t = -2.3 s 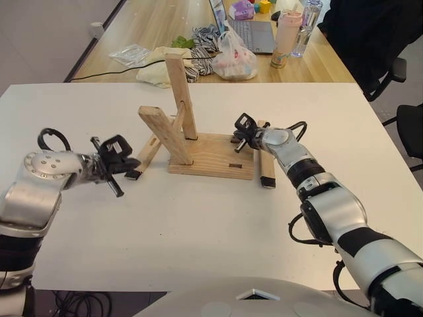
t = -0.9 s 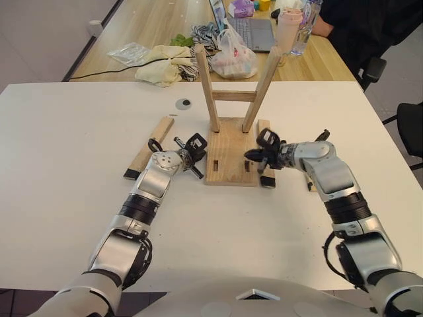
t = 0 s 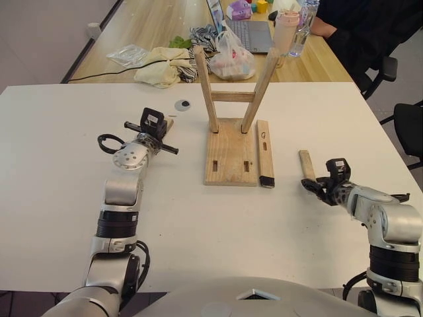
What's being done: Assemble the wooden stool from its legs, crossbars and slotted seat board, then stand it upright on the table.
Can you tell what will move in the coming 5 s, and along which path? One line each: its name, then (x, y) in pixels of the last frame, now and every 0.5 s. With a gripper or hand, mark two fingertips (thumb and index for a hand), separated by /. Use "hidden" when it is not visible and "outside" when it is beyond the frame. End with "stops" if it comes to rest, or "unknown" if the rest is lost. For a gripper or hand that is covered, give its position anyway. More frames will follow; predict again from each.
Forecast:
wooden leg with black tip: (150, 148) (150, 148) (150, 148) (150, 148) (150, 148) (149, 148) (146, 147) (144, 147) (141, 145) (139, 145) (155, 147)
short wooden crossbar: (309, 171) (313, 161) (241, 40) (221, 58) (175, 86) (121, 120) (137, 125) (131, 120) (126, 120) (124, 120) (144, 126)
left gripper: (166, 122)/(163, 120) (174, 96)/(171, 95) (227, 5)/(215, 9) (221, 25)/(210, 26) (175, 61)/(166, 60) (122, 105)/(114, 104) (136, 110)/(130, 110) (130, 104)/(123, 105) (124, 105)/(117, 106) (122, 105)/(115, 106) (144, 112)/(138, 112)
right gripper: (301, 182)/(313, 178) (313, 173)/(325, 169) (243, 68)/(258, 55) (230, 90)/(243, 77) (250, 89)/(260, 80) (278, 84)/(284, 81) (276, 84)/(281, 83) (273, 84)/(278, 83) (270, 87)/(275, 86) stops

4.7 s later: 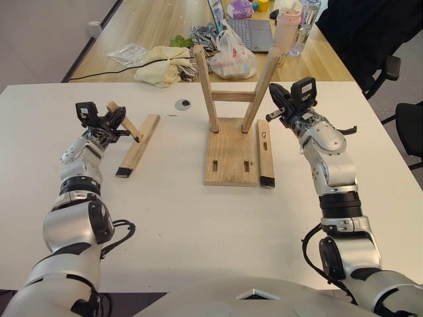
wooden leg with black tip: (138, 145) (167, 149) (177, 149) (173, 148) (168, 147) (160, 123) (147, 65) (242, 77) (248, 96) (262, 111) (275, 123)
short wooden crossbar: (125, 122) (156, 129) (177, 130) (170, 129) (163, 128) (143, 104) (102, 46) (186, 50) (200, 68) (223, 93) (243, 113)
left gripper: (124, 107)/(118, 108) (158, 116)/(151, 115) (182, 118)/(174, 118) (173, 135)/(163, 131) (164, 152)/(153, 145) (153, 146)/(141, 138) (140, 105)/(128, 100) (208, 128)/(198, 116) (216, 143)/(207, 129) (211, 149)/(202, 135) (207, 153)/(198, 141)
right gripper: (270, 84)/(274, 83) (267, 87)/(272, 86) (262, 94)/(267, 93) (263, 96)/(268, 95) (264, 98)/(270, 97) (265, 90)/(271, 89) (266, 67)/(272, 67) (254, 39)/(253, 65) (266, 34)/(254, 48) (271, 66)/(268, 68) (277, 92)/(280, 86)

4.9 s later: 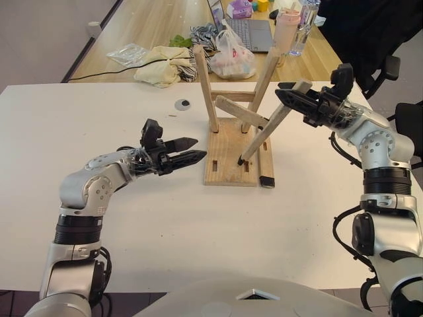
wooden leg with black tip: (274, 123) (276, 124) (277, 126) (274, 126) (267, 127) (263, 134) (262, 134) (268, 134) (274, 133) (277, 133) (278, 133)
wooden leg marked 9: (266, 153) (266, 153) (266, 153) (266, 153) (266, 153) (266, 153) (268, 151) (279, 140) (291, 129) (283, 62) (251, 33)
short wooden crossbar: (241, 113) (244, 115) (243, 120) (239, 122) (233, 127) (228, 136) (226, 136) (232, 138) (237, 139) (240, 140) (241, 140)
left gripper: (207, 153)/(198, 141) (208, 151)/(199, 140) (210, 150)/(200, 139) (215, 153)/(204, 143) (220, 162)/(211, 153) (220, 163)/(215, 157) (211, 156)/(207, 152) (195, 144)/(190, 142) (179, 132)/(173, 132) (192, 51)/(178, 51) (196, 0)/(176, 0)
right gripper: (275, 91)/(278, 85) (277, 97)/(279, 88) (275, 101)/(276, 92) (270, 104)/(271, 93) (260, 116)/(261, 101) (259, 137)/(262, 120) (265, 149)/(277, 133) (277, 143)/(289, 132) (289, 138)/(301, 131) (283, 69)/(295, 59) (264, 49)/(271, 33)

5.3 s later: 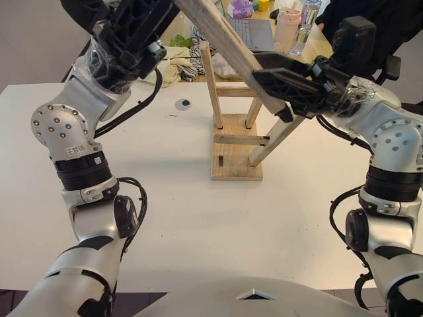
wooden leg marked 9: (226, 46) (202, 41) (163, 79) (187, 115) (191, 121) (193, 134) (181, 132) (188, 133) (188, 131) (192, 132) (199, 134)
left gripper: (188, 0)/(167, 0) (141, 0)/(122, 0) (156, 45)/(145, 46) (186, 84)/(175, 84) (187, 96)/(177, 95) (186, 138)/(180, 130) (172, 136)/(168, 127) (180, 135)/(178, 124) (180, 133)/(179, 123) (187, 133)/(186, 123) (198, 135)/(197, 125)
right gripper: (252, 73)/(254, 55) (245, 89)/(249, 66) (268, 117)/(270, 97) (270, 117)/(271, 101) (269, 119)/(270, 103) (269, 120)/(271, 104) (268, 123)/(269, 107) (265, 124)/(267, 108) (264, 124)/(266, 107) (263, 125)/(265, 108) (261, 127)/(263, 111)

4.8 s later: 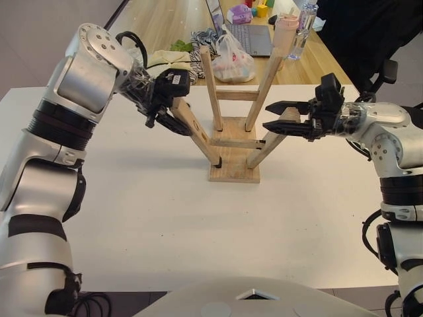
wooden seat board with two attached legs: (235, 132) (236, 133) (237, 133) (239, 133) (242, 132) (244, 131) (244, 131) (245, 132) (244, 131) stops
wooden leg with black tip: (274, 137) (273, 139) (276, 139) (279, 139) (282, 138) (284, 137) (285, 137) (286, 137) (286, 136) stops
wooden leg marked 9: (196, 133) (204, 135) (210, 137) (212, 137) (215, 136) (217, 135) stops
short wooden crossbar: (237, 143) (238, 140) (240, 138) (242, 138) (246, 136) (249, 135) stops
left gripper: (193, 134)/(192, 124) (205, 137)/(203, 127) (213, 140)/(211, 129) (215, 140)/(213, 128) (219, 139)/(217, 127) (222, 138)/(220, 126) (222, 138)/(220, 126) (223, 139)/(221, 127) (225, 139)/(222, 126) (227, 140)/(224, 125) (229, 140)/(225, 124)
right gripper: (262, 125)/(265, 108) (258, 131)/(261, 114) (264, 120)/(266, 101) (239, 66)/(242, 41) (225, 82)/(225, 61) (238, 123)/(237, 111) (241, 133)/(242, 125) (240, 136)/(242, 129) (241, 139)/(243, 131) (242, 141)/(244, 131) (242, 144)/(244, 133)

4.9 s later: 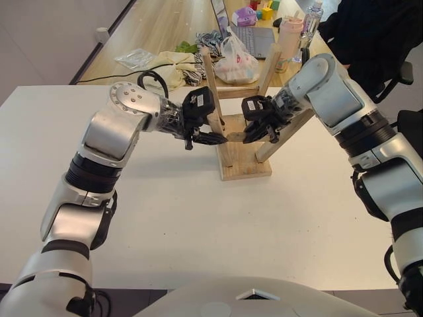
wooden seat board with two attached legs: (241, 129) (244, 132) (251, 133) (243, 136) (237, 136) (233, 135) (248, 145) (247, 149) (245, 149) (239, 151) (237, 151)
wooden leg with black tip: (285, 133) (287, 135) (294, 140) (293, 139) (285, 139) (277, 140) (218, 154) (202, 151) (197, 150) (185, 146) (181, 135)
wooden leg marked 9: (219, 136) (223, 139) (231, 141) (222, 146) (214, 146) (208, 145) (195, 111) (200, 107) (198, 106) (196, 104) (199, 102)
short wooden crossbar: (250, 137) (252, 142) (258, 145) (254, 148) (248, 149) (242, 149) (206, 132) (202, 128) (200, 127) (194, 126) (193, 122)
colourful snack packet: hidden hidden hidden hidden hidden hidden hidden hidden hidden (338, 46) (366, 65)
left gripper: (228, 140)/(225, 124) (233, 141)/(229, 125) (240, 147)/(238, 126) (222, 154)/(219, 135) (208, 149)/(204, 138) (198, 140)/(192, 139) (181, 123)/(176, 121) (176, 157)/(169, 153) (193, 171)/(184, 161) (190, 172)/(184, 160) (195, 167)/(190, 158)
right gripper: (243, 142)/(245, 131) (243, 148)/(244, 137) (243, 158)/(243, 145) (233, 144)/(233, 131) (253, 142)/(255, 134) (281, 145)/(286, 142) (237, 162)/(240, 156) (258, 199)/(261, 189) (263, 173)/(273, 162) (253, 177)/(260, 167) (253, 178)/(258, 168)
hand on the left: outside (336, 37)/(334, 48) (345, 40)/(340, 50) (338, 33)/(333, 44) (334, 33)/(330, 43) (332, 35)/(329, 45) (334, 34)/(331, 45) (330, 34)/(327, 45) (338, 15)/(334, 24) (355, 0)/(354, 3) (363, 1)/(366, 4)
hand on the right: outside outside outside outside outside outside outside outside outside (340, 50)/(339, 55) (372, 61)/(369, 68)

